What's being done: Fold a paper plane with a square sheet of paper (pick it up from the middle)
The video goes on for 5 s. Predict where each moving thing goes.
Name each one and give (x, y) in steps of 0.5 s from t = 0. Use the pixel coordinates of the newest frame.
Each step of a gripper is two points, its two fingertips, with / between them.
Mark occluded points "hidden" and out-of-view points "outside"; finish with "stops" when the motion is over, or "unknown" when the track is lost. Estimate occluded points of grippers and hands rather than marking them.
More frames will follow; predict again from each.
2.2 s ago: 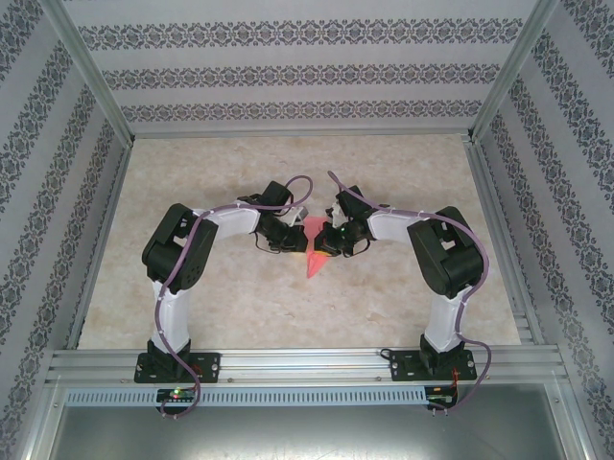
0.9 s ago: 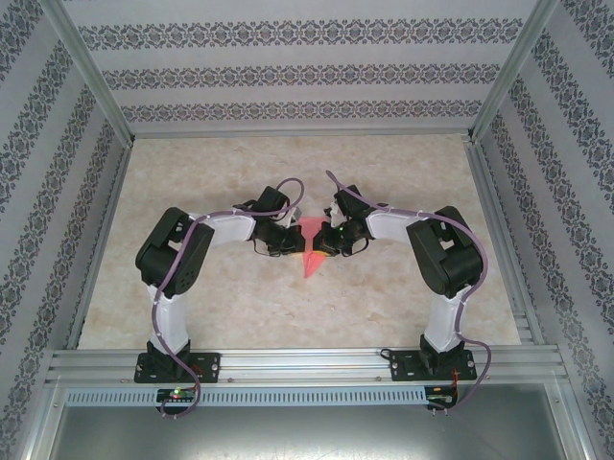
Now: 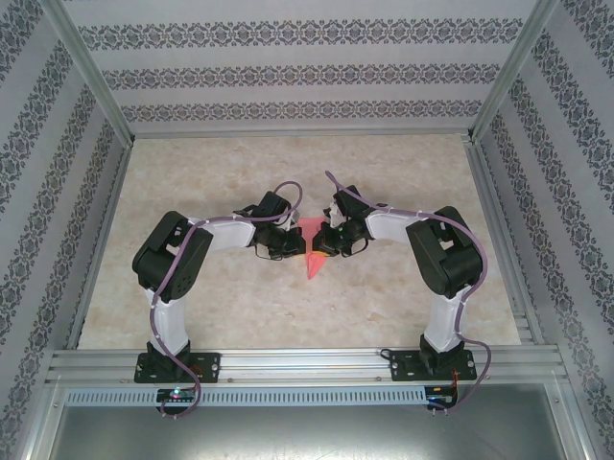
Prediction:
robot's left gripper: (304, 253)/(305, 253) (305, 252)/(306, 252) (305, 252)/(305, 252) (305, 252)/(305, 252) (305, 252)/(305, 252) (304, 252)/(305, 252) (304, 251)/(305, 251) (302, 247)/(304, 246) (304, 252)/(307, 251) (305, 256)/(308, 256) (306, 265)/(310, 265)

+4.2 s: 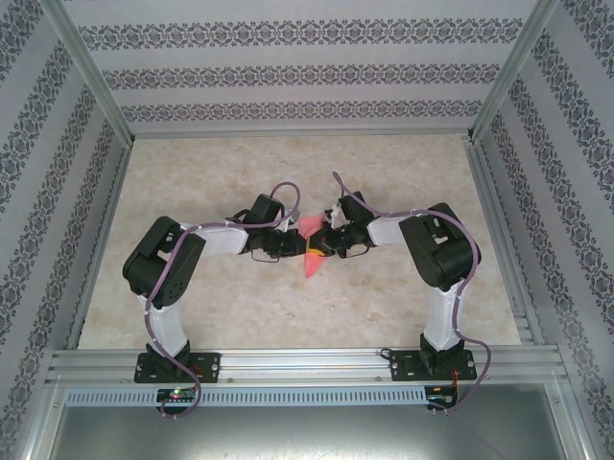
robot's left gripper: (305, 252)/(307, 252) (305, 265)/(308, 265) (306, 262)/(311, 261) (312, 265)/(316, 265) (314, 268)/(316, 268) stops
robot's right gripper: (307, 249)/(307, 249) (307, 249)/(307, 249) (308, 250)/(308, 250) (309, 250)/(309, 250) (310, 251)/(310, 251) (314, 244)/(314, 244) (321, 242)/(321, 242) (328, 233)/(328, 233) (335, 217)/(335, 217) (343, 214)/(344, 214) (320, 245)/(320, 245)

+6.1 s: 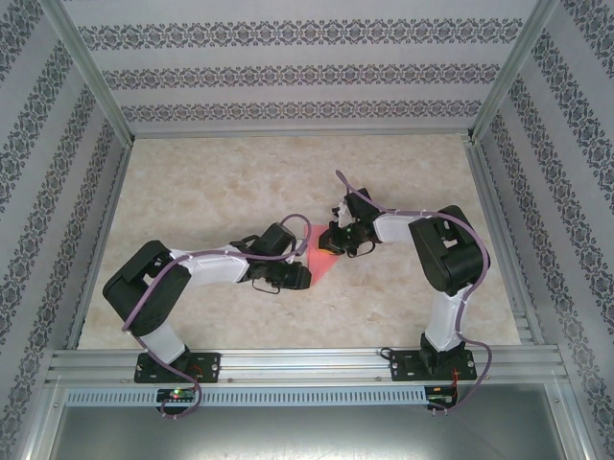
robot's left gripper: (302, 284)/(309, 285) (308, 281)/(311, 281) (311, 283)/(312, 283) (315, 284)/(316, 284) (311, 283)/(316, 284) (317, 270)/(320, 270) (317, 282)/(318, 282) (320, 285)/(321, 285) (321, 289)/(322, 289) (316, 292)/(316, 292) (313, 296)/(315, 296)
robot's right gripper: (319, 249)/(319, 249) (319, 249)/(319, 249) (319, 249)/(319, 249) (320, 249)/(320, 249) (321, 249)/(321, 250) (322, 250)/(322, 250) (322, 250)/(322, 250) (322, 251)/(322, 251) (327, 255)/(328, 255) (322, 268)/(323, 268) (324, 271)/(324, 271)

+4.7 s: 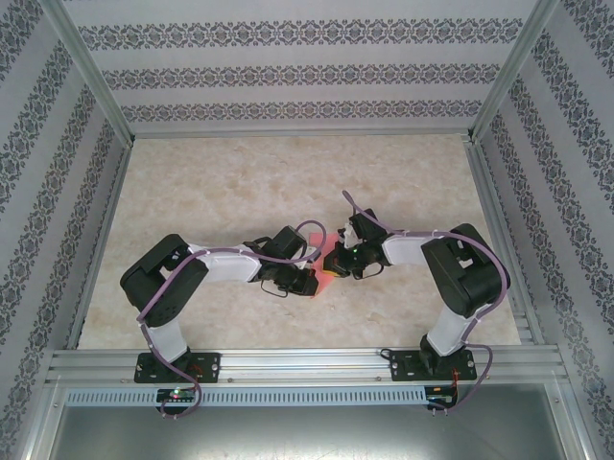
robot's left gripper: (315, 292)/(316, 293) (314, 298)/(316, 298) (316, 297)/(318, 297) (319, 259)/(321, 259) (318, 257)/(320, 257) (316, 259)/(317, 259) (315, 259)/(316, 259) (310, 263)/(311, 263) (308, 265)/(313, 266) (301, 257)/(312, 259) (295, 269)/(307, 272)
robot's right gripper: (323, 270)/(323, 271) (324, 271)/(324, 271) (323, 271)/(324, 271) (321, 270)/(321, 270) (320, 267)/(320, 267) (321, 263)/(321, 263) (323, 243)/(324, 243) (340, 229)/(340, 229) (350, 224)/(352, 226) (331, 243)/(338, 248) (321, 251)/(328, 257)

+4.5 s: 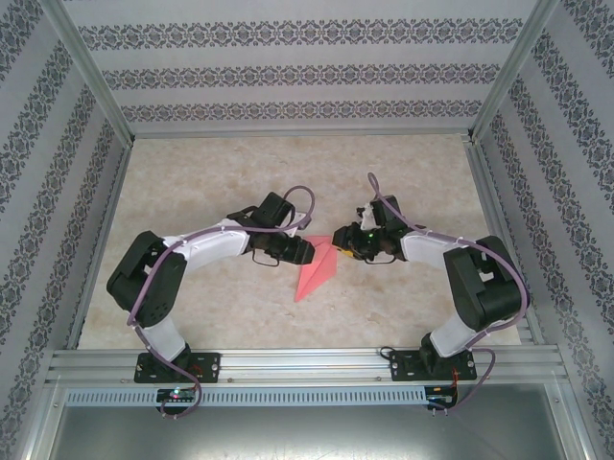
pink folded paper: (316, 264) (316, 264) (316, 264) (313, 258) (311, 238) (311, 217) (310, 212) (308, 211) (306, 211) (305, 222) (305, 241)
robot's left gripper: (301, 256)/(312, 259) (295, 269)/(307, 272) (294, 268)/(306, 270) (285, 263)/(299, 264) (282, 237)/(299, 232) (282, 240)/(297, 229) (292, 234)/(301, 224) (298, 225)/(302, 221) (299, 226)/(300, 225) (279, 220)/(279, 220) (268, 236)/(269, 237)
robot's right gripper: (332, 243)/(338, 248) (321, 251)/(329, 257) (311, 249)/(318, 254) (307, 248)/(308, 249) (308, 222)/(308, 222) (310, 201)/(310, 201) (310, 196)/(310, 196) (311, 193)/(312, 194) (310, 196)/(312, 199) (332, 197)/(340, 205) (352, 201)/(362, 210)

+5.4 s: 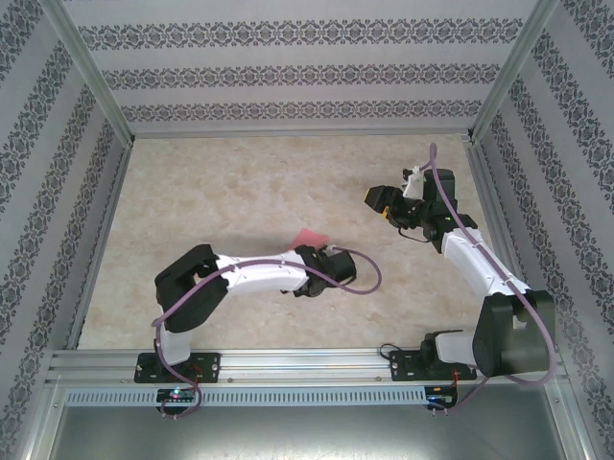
pink folded paper: (305, 256) (310, 258) (311, 259) (312, 260) (311, 260) (312, 262) (314, 261) (315, 261) (316, 261) stops
robot's left gripper: (291, 264)/(292, 266) (306, 278)/(311, 293) (309, 258)/(325, 275) (253, 237)/(274, 239) (256, 241)/(275, 239) (259, 247)/(278, 245) (271, 252)/(289, 247) (288, 261)/(304, 256) (298, 261)/(308, 257) (306, 256)/(308, 256) (305, 258)/(306, 258)
robot's right gripper: (364, 198)/(374, 207) (362, 204)/(372, 213) (354, 225)/(363, 233) (311, 260)/(315, 262) (297, 270)/(300, 270) (311, 278)/(313, 278) (317, 279)/(317, 279) (316, 277)/(316, 277) (317, 277)/(317, 277) (317, 276)/(317, 276) (322, 276)/(322, 276)

